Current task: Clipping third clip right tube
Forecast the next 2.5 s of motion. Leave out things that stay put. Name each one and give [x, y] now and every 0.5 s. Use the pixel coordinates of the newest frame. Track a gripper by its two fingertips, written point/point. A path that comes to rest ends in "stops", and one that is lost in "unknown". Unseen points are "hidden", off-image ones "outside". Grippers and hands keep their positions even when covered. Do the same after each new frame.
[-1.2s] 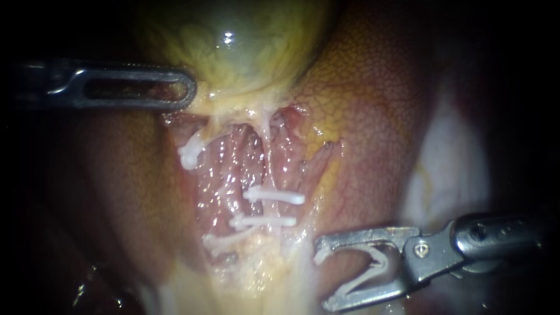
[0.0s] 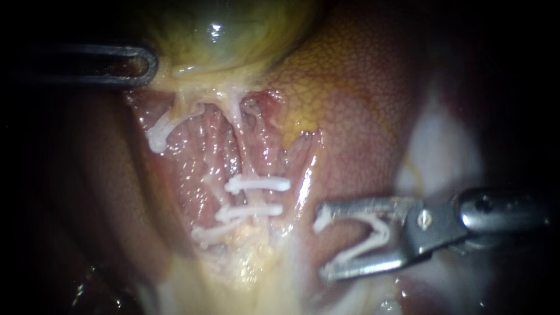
white surgical clip: [359, 235] [346, 160] [318, 142] [285, 140] [252, 138] [243, 126]
right gripper: [318, 210]/[321, 274] [308, 136]/[305, 192] [279, 121]/[277, 171] [244, 120]/[246, 165] [210, 119]/[215, 159] [200, 116]/[203, 140]

